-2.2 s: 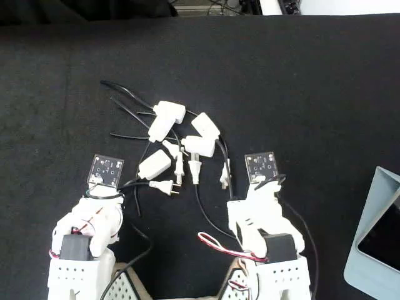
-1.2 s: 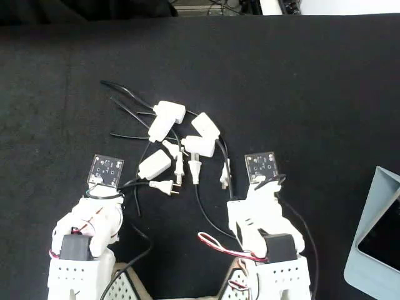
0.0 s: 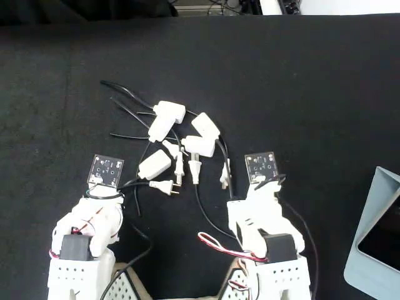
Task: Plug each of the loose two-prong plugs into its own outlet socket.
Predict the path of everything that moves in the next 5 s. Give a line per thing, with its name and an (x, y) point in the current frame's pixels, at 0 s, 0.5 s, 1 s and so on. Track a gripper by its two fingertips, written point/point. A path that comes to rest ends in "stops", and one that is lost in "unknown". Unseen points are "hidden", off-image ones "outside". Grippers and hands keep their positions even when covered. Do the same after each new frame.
white two-prong plug: (226, 174) (226, 174) (226, 174) (226, 174) (226, 174) (226, 174) (226, 174) (227, 175) (228, 177) (230, 167) (222, 152)
left gripper: (106, 204)/(112, 205) (101, 200)/(107, 201) (98, 198)/(104, 199) (99, 199)/(105, 200) (99, 199)/(105, 200) (99, 199)/(105, 200) (99, 199)/(105, 200) (99, 199)/(105, 200) (99, 199)/(105, 200) (99, 188)/(105, 189) (95, 158)/(100, 159)
right gripper: (246, 201)/(252, 200) (258, 176)/(264, 176) (261, 159)/(271, 159) (246, 157)/(265, 155) (224, 163)/(248, 160) (218, 169)/(242, 166) (220, 173)/(243, 170) (221, 174)/(238, 172) (223, 175)/(235, 174) (225, 166)/(236, 165) (218, 152)/(228, 150)

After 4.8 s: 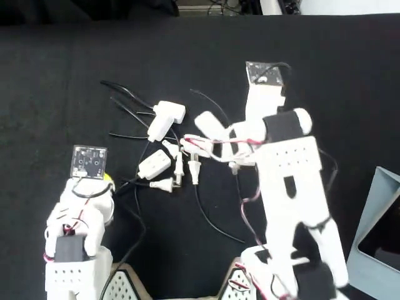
white two-prong plug: (233, 153) (206, 150) (183, 157) (172, 169) (172, 177) (173, 181) hidden hidden hidden (217, 155) (196, 150)
left gripper: (99, 172)/(105, 173) (87, 137)/(92, 137) (116, 127)/(120, 126) (140, 135)/(145, 136) (147, 140)/(151, 140) (158, 142)/(162, 142) (163, 142)/(168, 144) (169, 143)/(173, 145) (135, 139)/(139, 140) (96, 140)/(104, 141) (88, 154)/(106, 158)
right gripper: (228, 153)/(239, 151) (202, 151)/(212, 148) (178, 159)/(189, 154) (166, 170)/(178, 165) (166, 179)/(178, 172) (167, 184)/(178, 177) (168, 187)/(179, 179) (169, 190)/(180, 182) (193, 174)/(205, 168) (209, 156)/(221, 152) (190, 152)/(201, 148)

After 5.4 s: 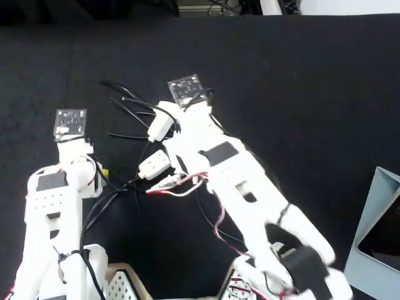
white two-prong plug: (179, 145) (162, 148) (158, 154) (161, 153) (161, 152) (164, 153) (166, 155) (166, 158) (167, 161) (168, 160) (169, 157)
left gripper: (81, 166)/(107, 171) (82, 169)/(109, 174) (82, 169)/(109, 174) (82, 169)/(109, 174) (82, 169)/(109, 174) (86, 163)/(113, 168) (97, 152)/(124, 157) (113, 139)/(140, 145) (126, 130)/(153, 137) (96, 138)/(123, 139) (72, 144)/(100, 141)
right gripper: (175, 149)/(186, 144) (157, 152)/(168, 146) (154, 158)/(164, 152) (157, 158)/(167, 152) (157, 157)/(167, 151) (159, 157)/(169, 152) (160, 159)/(171, 154) (160, 161)/(171, 155) (160, 163)/(171, 157) (162, 163)/(173, 157) (164, 159)/(174, 154)

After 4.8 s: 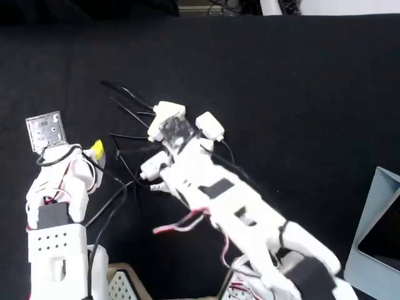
white two-prong plug: (169, 159) (169, 153) (167, 149) (164, 154) (161, 156) (160, 158) (160, 159) hidden hidden hidden hidden
white outlet socket: (156, 166) (154, 164) (154, 164) (154, 165) (152, 166) (152, 167) (155, 161) (161, 144) (166, 127) (181, 110) (196, 93)
white two-prong plug: (165, 187) (165, 187) (165, 187) (165, 188) (165, 188) (165, 188) (164, 182) (163, 165) (162, 149) (156, 158) (150, 168)
left gripper: (72, 143)/(100, 140) (72, 145)/(100, 142) (72, 145)/(100, 142) (72, 145)/(100, 142) (72, 145)/(100, 142) (72, 145)/(100, 142) (74, 146)/(102, 143) (78, 148)/(106, 147) (82, 150)/(111, 151) stops
right gripper: (164, 162)/(174, 156) (164, 156)/(174, 151) (161, 152)/(172, 147) (159, 157)/(169, 152) (156, 160)/(166, 154) (155, 162)/(165, 156) (158, 156)/(168, 150) (166, 140)/(176, 134) (174, 124)/(184, 118) (187, 105)/(198, 101) (201, 87)/(211, 84)

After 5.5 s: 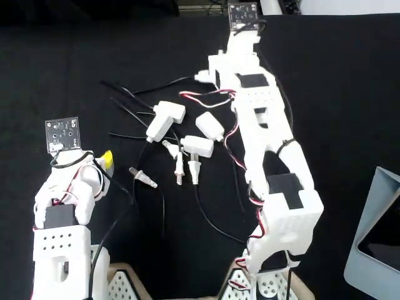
white outlet socket: (159, 127) (159, 127) (159, 127) (159, 127) (159, 127) (158, 127) (152, 126) (137, 125) (124, 125) stops
white two-prong plug: (179, 169) (179, 169) (179, 169) (179, 169) (179, 169) (179, 169) (178, 171) (177, 165) (179, 149) (181, 144) (179, 152)
left gripper: (82, 150)/(111, 151) (82, 150)/(111, 151) (82, 150)/(111, 151) (83, 151)/(111, 152) (83, 152)/(111, 154) (83, 152)/(111, 154) (83, 152)/(111, 154) (83, 152)/(111, 154) (82, 149)/(110, 147) (93, 144)/(122, 141) (109, 144)/(138, 143)
right gripper: (214, 69)/(225, 67) (201, 77)/(223, 73) (199, 105)/(221, 100) (189, 136)/(210, 130) (172, 155)/(193, 149) (170, 166)/(189, 162) (170, 169)/(185, 167) (171, 164)/(182, 162) (174, 151)/(184, 147) (175, 146)/(186, 142) (173, 154)/(184, 149)

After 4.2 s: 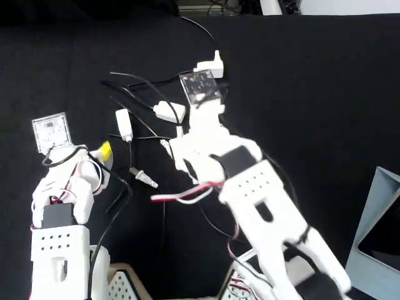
white two-prong plug: (181, 144) (181, 144) (178, 157) (175, 169) (173, 177) (173, 178) (176, 175) stops
left gripper: (80, 145)/(108, 141) (101, 144)/(131, 140) (115, 144)/(144, 145) (129, 144)/(157, 150) (130, 142)/(157, 150) (112, 137)/(140, 143) (99, 136)/(131, 136) (108, 122)/(138, 123) (109, 123)/(131, 124) (106, 122)/(119, 126) (114, 145)/(127, 151)
right gripper: (176, 147)/(187, 143) (174, 146)/(186, 142) (172, 159)/(183, 154) (169, 173)/(180, 167) (167, 181)/(178, 174) (166, 180)/(177, 174) (168, 177)/(180, 171) stops

